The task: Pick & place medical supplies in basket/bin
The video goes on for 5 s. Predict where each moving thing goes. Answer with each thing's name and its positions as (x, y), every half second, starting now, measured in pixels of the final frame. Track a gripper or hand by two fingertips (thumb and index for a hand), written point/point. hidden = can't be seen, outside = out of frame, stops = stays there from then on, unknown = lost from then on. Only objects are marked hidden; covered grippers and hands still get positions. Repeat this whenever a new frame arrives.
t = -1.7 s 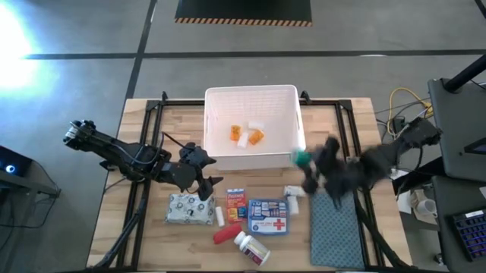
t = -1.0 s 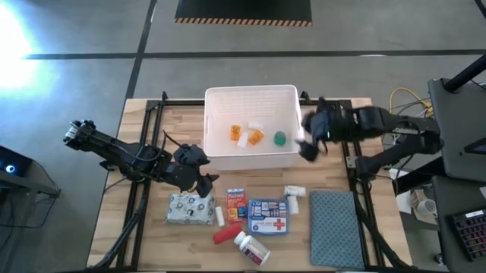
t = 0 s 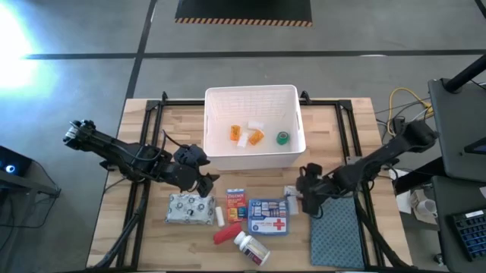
small white pill bottle: (295, 191) (294, 190) (293, 183) (292, 152) (292, 121) (271, 139) stops
white gauze roll: (292, 206) (291, 208) (290, 209) (291, 209) (292, 209) (292, 209) (292, 209) (292, 209) (292, 209) (292, 209) (295, 192)
robot's left gripper: (211, 162)/(220, 175) (211, 162)/(220, 175) (211, 162)/(220, 175) (211, 162)/(220, 175) (211, 162)/(220, 175) (209, 178)/(216, 191) (187, 207)/(192, 223) (191, 212)/(195, 228) (186, 207)/(189, 223) (179, 197)/(181, 213) (174, 191)/(175, 207)
robot's right gripper: (298, 198)/(300, 182) (291, 201)/(294, 185) (291, 192)/(293, 182) (295, 189)/(297, 183) (289, 126)/(296, 118) (286, 126)/(294, 110) (303, 152)/(308, 135) (310, 190)/(314, 177) (296, 211)/(301, 197) (288, 216)/(295, 204) (297, 208)/(301, 202)

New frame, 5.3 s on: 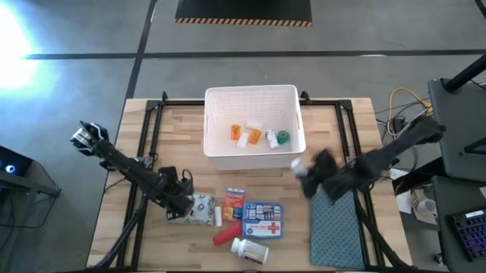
white gauze roll: (299, 168) (285, 118) (271, 132) (256, 147) (254, 149) stops
slim white gauze roll: (218, 216) (218, 216) hidden hidden hidden hidden hidden (233, 141) (238, 112) (238, 120) (238, 119)
robot's left gripper: (177, 187)/(179, 202) (190, 183)/(194, 198) (214, 196)/(215, 212) (223, 204)/(215, 218) (221, 208)/(213, 218) (220, 211)/(215, 218) (209, 210)/(208, 212) (229, 129)/(230, 132) (225, 109)/(234, 121) (218, 174)/(224, 187) (223, 219)/(230, 227)
robot's right gripper: (296, 176)/(301, 171) (283, 118)/(291, 112) (286, 130)/(293, 113) (303, 146)/(309, 129) (304, 144)/(310, 127) (304, 144)/(310, 127) (303, 143)/(310, 126) (297, 139)/(304, 122) (302, 152)/(308, 135) (299, 171)/(304, 155) (302, 200)/(304, 187)

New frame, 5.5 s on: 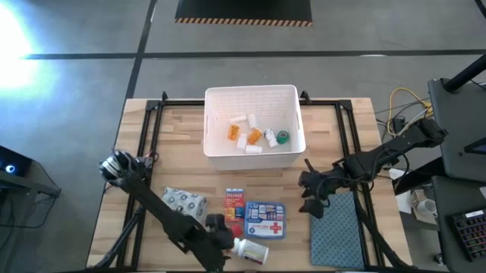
white gauze roll: (254, 149) (254, 149) (254, 149) (254, 149) (254, 149) (254, 149) (254, 149) (254, 149) (264, 149) (264, 149) (267, 146)
slim white gauze roll: (238, 119) (238, 119) (238, 119) (238, 119) (238, 119) (238, 119) hidden hidden (238, 119) (238, 119) (248, 113)
large white supplement bottle: (251, 251) (251, 249) (254, 249) (255, 251) (252, 247) (243, 235) (229, 126) (233, 123) (234, 138) (235, 135) (242, 128)
robot's left gripper: (231, 239)/(231, 256) (237, 241)/(233, 257) (244, 238)/(243, 254) (243, 236)/(242, 252) (244, 238)/(242, 251) (229, 223)/(228, 237) (212, 133)/(222, 142) (215, 114)/(222, 123) (200, 139)/(204, 156) (174, 186)/(178, 202) (192, 200)/(198, 214)
robot's right gripper: (299, 211)/(302, 198) (298, 210)/(301, 198) (298, 210)/(301, 198) (297, 209)/(301, 196) (298, 208)/(302, 196) (294, 205)/(297, 192) (280, 177)/(283, 160) (279, 144)/(286, 129) (281, 148)/(287, 134) (284, 159)/(289, 145) (284, 160)/(288, 146)

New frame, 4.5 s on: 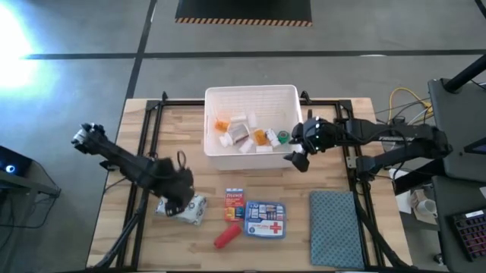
slim white gauze roll: (238, 119) (248, 113) stops
large white supplement bottle: (235, 135) (242, 129) (242, 125) stops
red Tylenol box: (235, 205) (235, 205) (235, 205) (236, 205) (236, 180) (234, 145) (232, 110) (240, 125) (247, 140) stops
robot's left gripper: (175, 182)/(179, 199) (191, 200)/(197, 215) (213, 190)/(224, 198) (227, 192)/(239, 199) (234, 195)/(239, 198) (226, 188)/(226, 188) (224, 114)/(224, 114) (222, 77)/(230, 82) (223, 156)/(228, 171) (218, 223)/(223, 236) (224, 230)/(231, 244)
robot's right gripper: (284, 158)/(289, 144) (284, 161)/(288, 148) (293, 145)/(301, 130) (318, 169)/(329, 157) (316, 180)/(327, 169) (314, 179)/(324, 168) (312, 171)/(323, 160) (310, 171)/(320, 161) (307, 176)/(316, 164) (307, 179)/(315, 165) (309, 180)/(316, 165)

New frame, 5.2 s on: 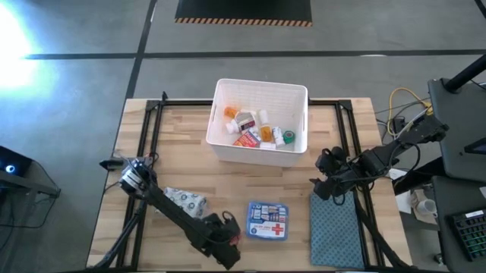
red bandage roll: (228, 240) hidden hidden (238, 110) (237, 122) (236, 134) stops
patterned wipes pack: (181, 206) (181, 206) (181, 206) (182, 206) (182, 206) (182, 206) (198, 205) (214, 203) (219, 203) (219, 203) (218, 198)
robot's left gripper: (226, 233)/(233, 246) (218, 222)/(221, 227) (238, 130)/(240, 134) (232, 102)/(240, 111) (204, 158)/(209, 170) (174, 207)/(182, 217) (173, 209)/(184, 212) (195, 200)/(203, 207) (201, 221)/(211, 222) (228, 234)/(235, 237) (244, 229)/(252, 233)
robot's right gripper: (310, 179)/(317, 165) (310, 179)/(317, 165) (308, 174)/(316, 160) (305, 173)/(315, 161) (303, 181)/(311, 168) (300, 196)/(305, 184) (297, 192)/(303, 181) (297, 192)/(303, 181) (295, 197)/(303, 188) (289, 211)/(294, 200) (285, 218)/(289, 207)

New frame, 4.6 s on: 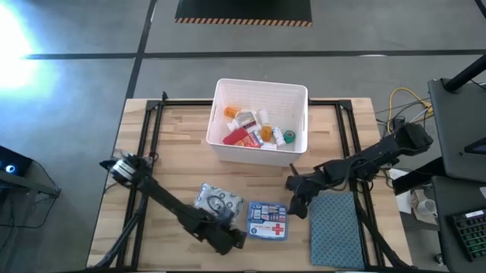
blue first aid kit: (267, 221) (268, 218) (265, 217) (264, 217) (262, 216) (260, 214) (260, 214) (260, 202) (260, 156) (261, 132) (264, 137)
patterned wipes pack: (219, 203) (217, 196) (211, 182) (210, 179) (210, 179) (210, 179) (210, 179) (210, 179) (210, 179) (210, 179) (215, 183)
human hand: outside outside outside outside outside outside outside (35, 236)/(36, 246) (64, 160)/(63, 168) (63, 93)/(58, 100) (31, 42)/(27, 51)
robot's left gripper: (233, 234)/(241, 237) (240, 225)/(248, 228) (223, 207)/(232, 210) (238, 222)/(246, 226) (243, 224)/(250, 228) (239, 222)/(246, 226) (239, 222)/(247, 226) (225, 214)/(232, 219) (202, 175)/(209, 178) (191, 165)/(199, 167) (191, 163)/(201, 167)
robot's right gripper: (288, 214)/(292, 202) (286, 219)/(289, 208) (287, 225)/(288, 213) (280, 215)/(285, 205) (274, 224)/(279, 215) (270, 224)/(274, 214) (268, 223)/(272, 215) (272, 213)/(272, 207) (266, 131)/(270, 126) (261, 121)/(269, 110) (263, 143)/(269, 126)

